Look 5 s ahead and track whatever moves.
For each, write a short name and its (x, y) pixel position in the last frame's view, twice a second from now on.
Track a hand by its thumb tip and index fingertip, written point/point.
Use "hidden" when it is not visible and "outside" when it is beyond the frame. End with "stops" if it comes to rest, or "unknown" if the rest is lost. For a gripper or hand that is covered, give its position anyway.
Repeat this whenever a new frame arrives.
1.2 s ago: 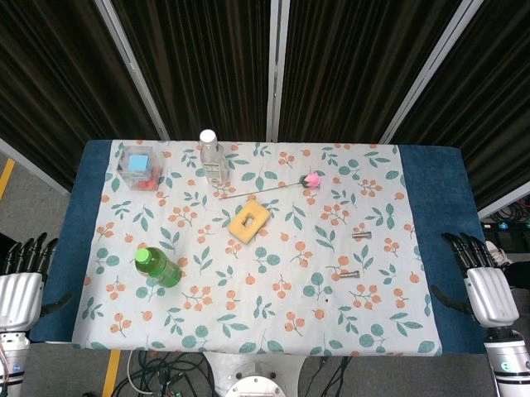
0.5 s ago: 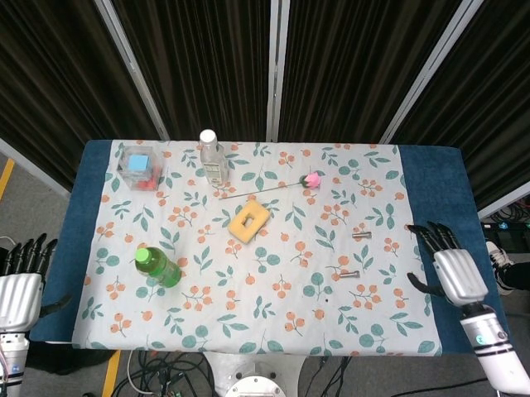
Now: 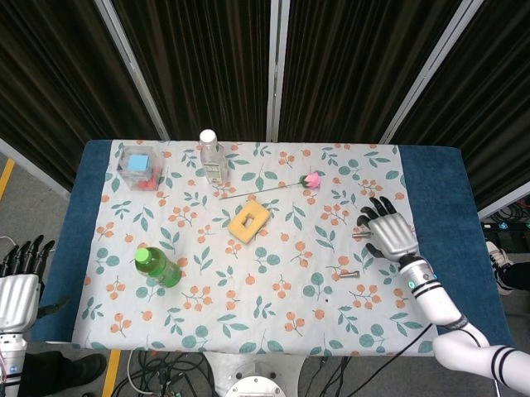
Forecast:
silver metal bolt: (362, 235) (362, 235) hidden hidden hidden (338, 235) (330, 235) stops
right robot hand: (367, 244)/(359, 225) (359, 240)/(350, 225) (358, 238)/(350, 227) (358, 238)/(351, 229) (352, 237)/(347, 231) (340, 236)/(336, 230) (332, 236)/(328, 230) (336, 236)/(329, 222) (349, 254)/(338, 234) (348, 274)/(337, 263) (343, 277)/(333, 268)

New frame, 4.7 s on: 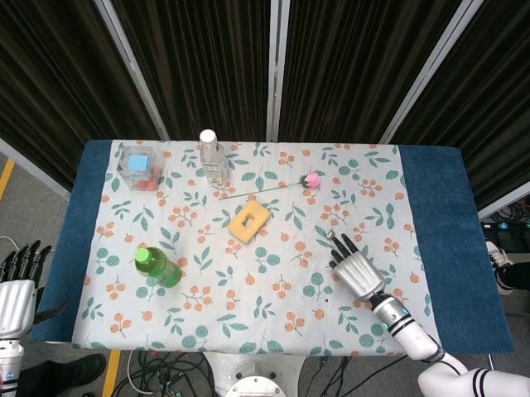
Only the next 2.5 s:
right robot hand: (344, 277)/(333, 267) (343, 278)/(333, 269) (342, 278)/(333, 271) (337, 282)/(330, 275) stops

